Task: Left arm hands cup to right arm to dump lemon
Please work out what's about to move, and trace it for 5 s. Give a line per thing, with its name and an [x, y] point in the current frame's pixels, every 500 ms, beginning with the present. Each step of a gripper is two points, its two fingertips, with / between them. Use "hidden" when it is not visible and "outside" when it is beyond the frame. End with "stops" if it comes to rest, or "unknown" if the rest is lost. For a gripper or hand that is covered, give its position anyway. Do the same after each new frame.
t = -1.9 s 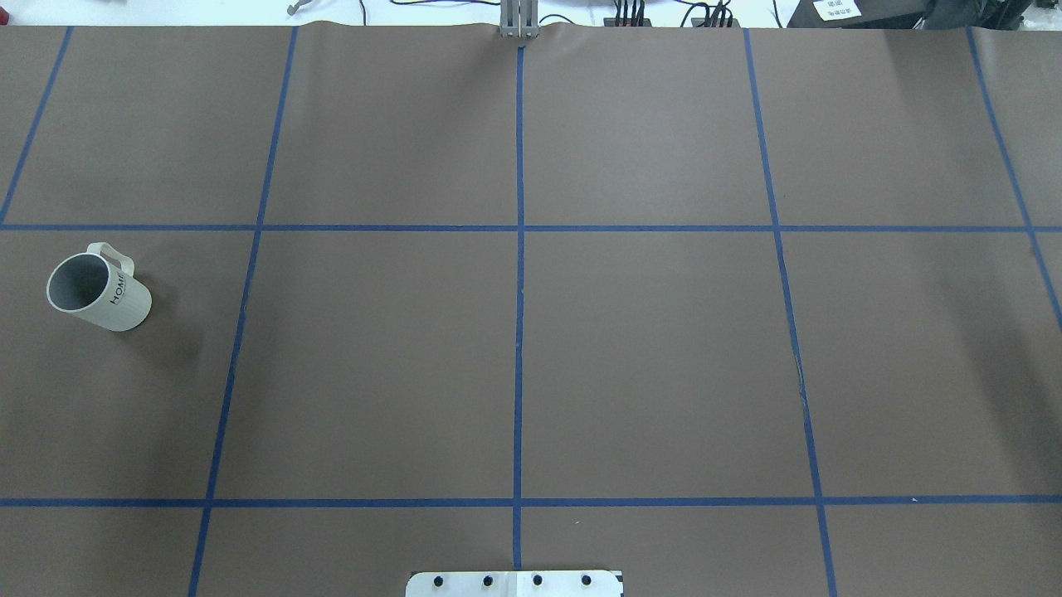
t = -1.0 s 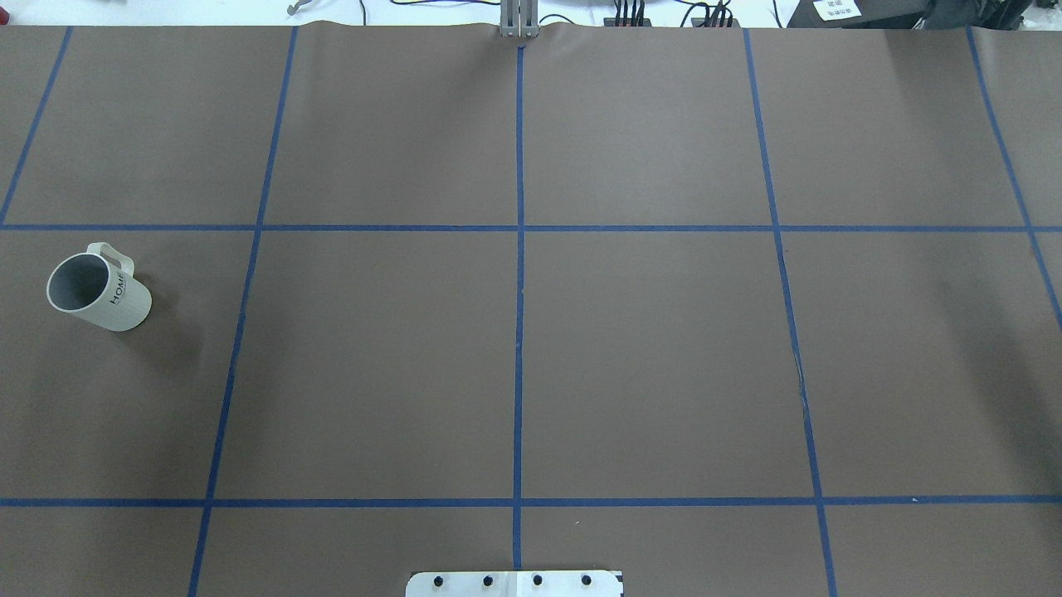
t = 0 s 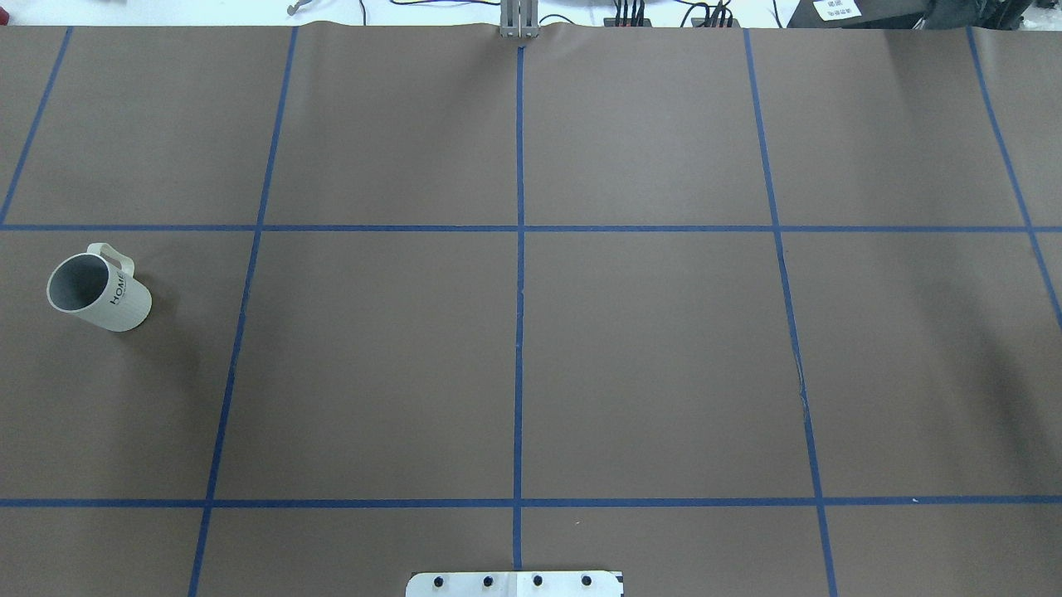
white mug: [101, 290] [101, 290] [101, 290] [101, 289] [100, 286] [100, 261] [138, 179] [213, 88] [271, 53] [352, 40] [416, 49]
robot's left gripper: outside outside/[52, 234] [15, 261]/[72, 269] [46, 269]/[74, 274] [60, 271]/[62, 272] [46, 252]/[48, 252] [76, 173]/[78, 173] [158, 79]/[159, 78] [230, 40]/[232, 39] [304, 33]/[306, 31] [362, 40]/[364, 38]
robot's right gripper: outside [988, 171]/[1041, 147] [980, 171]/[1033, 147] [980, 170]/[1033, 147] [979, 170]/[1033, 146] [960, 153]/[1011, 125] [838, 118]/[885, 78] [729, 95]/[782, 42] [626, 89]/[683, 31] [547, 99]/[609, 41] [488, 105]/[547, 48]

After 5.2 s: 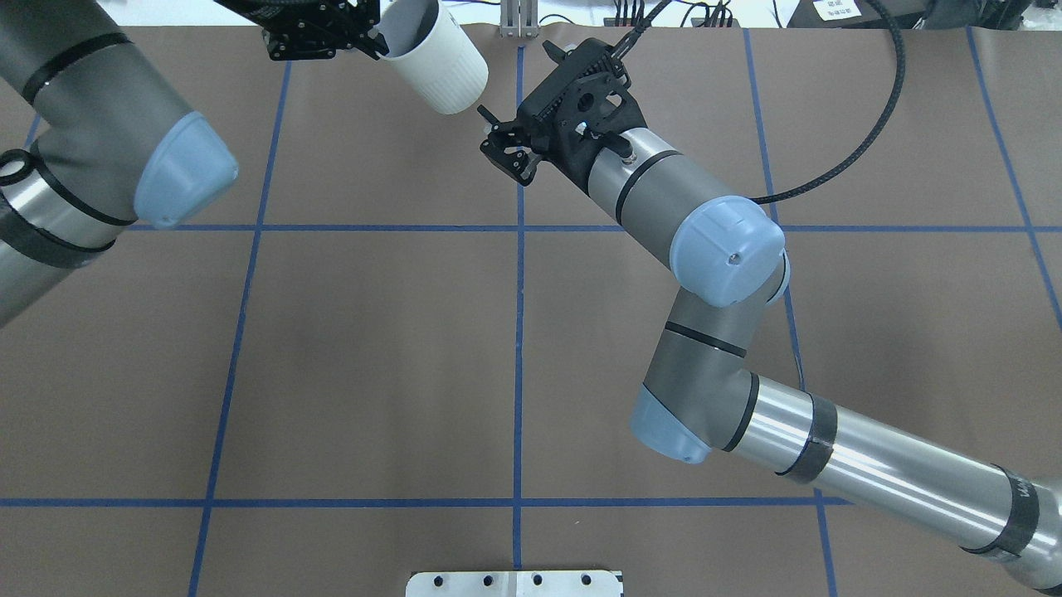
white mug: [435, 53] [458, 62] [480, 70] [484, 67] [488, 65] [494, 70] [499, 74] [504, 79] [508, 82] [512, 85] [522, 86]
robot's left gripper: [378, 49]/[380, 47] [411, 64]/[413, 63] [423, 68]/[426, 66] [427, 67]/[429, 65] [436, 62]/[439, 60] [442, 68]/[444, 66] [446, 73]/[448, 72] [452, 80]/[454, 78] [455, 84]/[457, 82] [450, 91]/[462, 83] [402, 89]/[461, 53]
robot's right gripper: [483, 108]/[543, 50] [477, 123]/[536, 64] [476, 128]/[534, 69] [480, 128]/[537, 68] [481, 129]/[538, 70] [481, 129]/[537, 69] [481, 127]/[538, 67] [483, 124]/[541, 65] [484, 125]/[541, 65] [486, 121]/[537, 68] [493, 122]/[548, 77]

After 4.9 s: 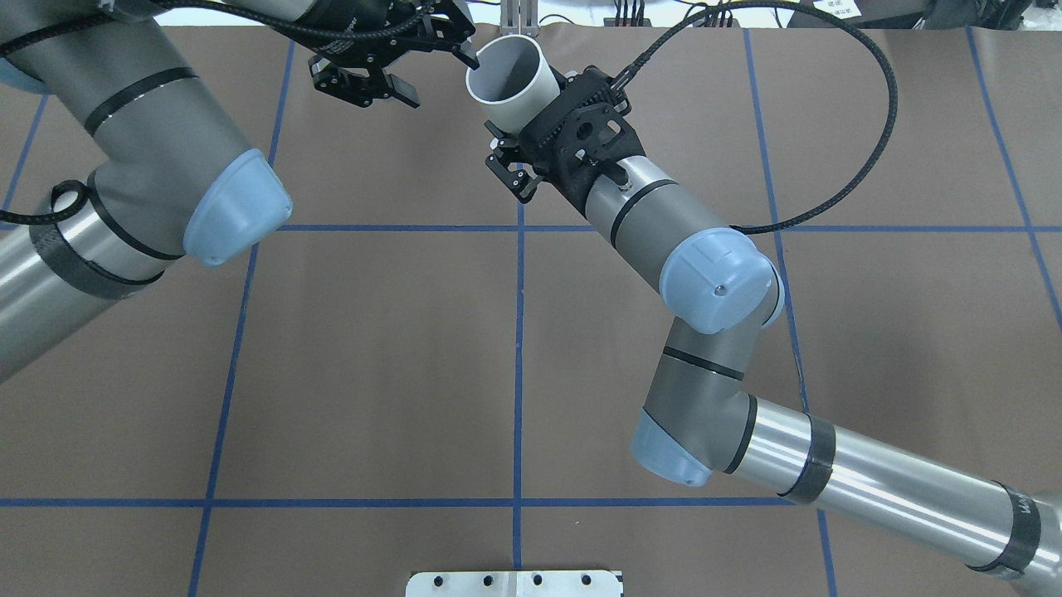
white mug: [516, 88] [540, 79] [570, 65] [718, 81] [865, 96] [994, 137] hidden hidden hidden hidden hidden
robot's left gripper: [419, 94]/[468, 63] [327, 73]/[397, 43] [194, 64]/[261, 65] [66, 62]/[131, 86] [40, 65]/[105, 91] [42, 71]/[105, 95] [44, 72]/[107, 95] [47, 68]/[110, 92] stops
robot's right gripper: [491, 123]/[545, 75] [513, 109]/[571, 71] [592, 66]/[653, 39] [711, 61]/[773, 36] [828, 98]/[891, 82] [974, 144]/[1033, 134] outside outside outside outside outside

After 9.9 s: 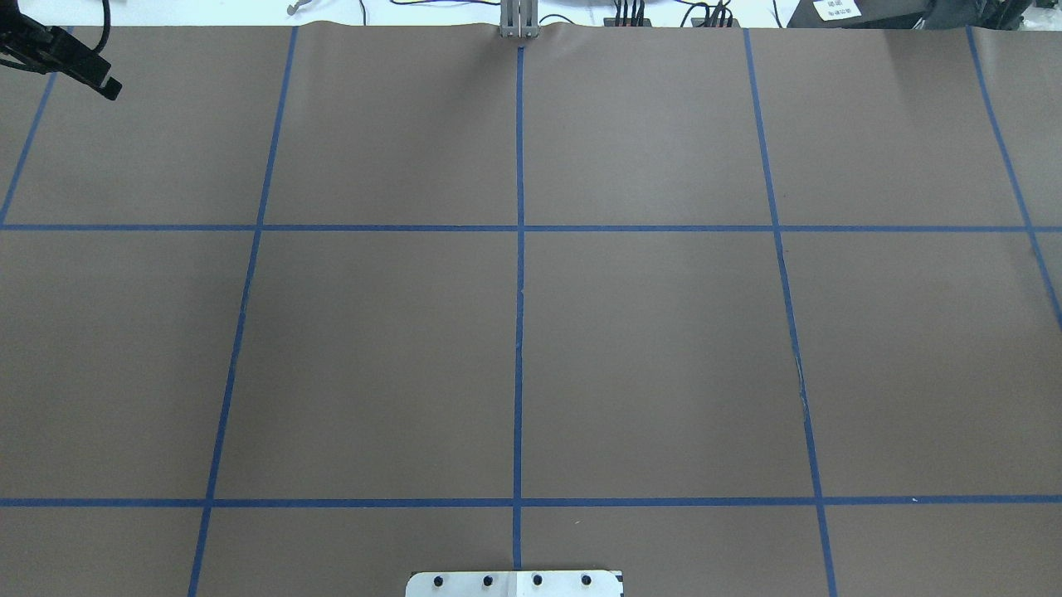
white mug: hidden hidden hidden hidden hidden hidden [841, 81] [692, 83] [586, 56] [554, 60] [524, 75]
robot's left gripper: [53, 70]/[115, 94] [53, 70]/[115, 94] [52, 72]/[114, 95] [53, 73]/[116, 97] [56, 75]/[118, 98] [88, 88]/[151, 100] [185, 106]/[246, 102] [260, 103]/[321, 83] [342, 65]/[405, 33] [401, 60]/[463, 22] [434, 68]/[491, 28]
robot's right gripper: outside outside outside outside outside [941, 97]/[992, 68] [766, 113]/[817, 86] [626, 106]/[680, 83] [553, 78]/[608, 55] [534, 84]/[586, 56] [505, 108]/[551, 70]

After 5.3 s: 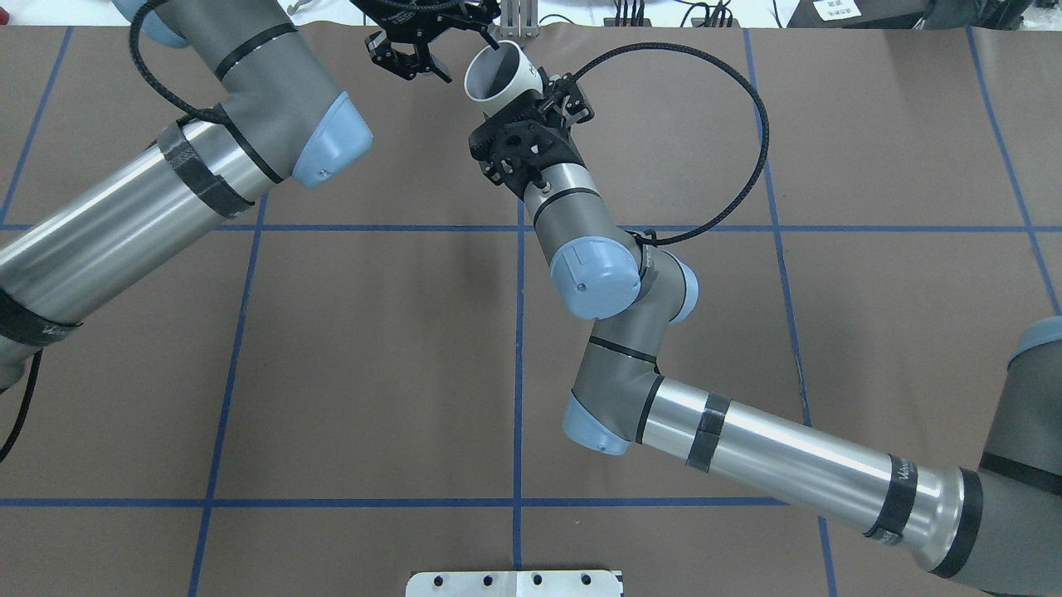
robot's left gripper: [447, 76]/[494, 43] [458, 77]/[490, 56] [458, 81]/[486, 63] [465, 80]/[487, 65] [468, 79]/[485, 69] [467, 81]/[477, 74] [470, 78]/[473, 77] [470, 79]/[473, 77] [470, 79]/[472, 78] [464, 83]/[466, 82] [435, 95]/[437, 93]
robot's right gripper: [489, 111]/[538, 73] [489, 107]/[540, 72] [493, 107]/[545, 72] [492, 105]/[545, 70] [493, 105]/[546, 70] [493, 106]/[545, 71] [493, 106]/[545, 71] [506, 119]/[566, 79] [509, 150]/[569, 112] [517, 186]/[580, 145] [535, 148]/[604, 107]

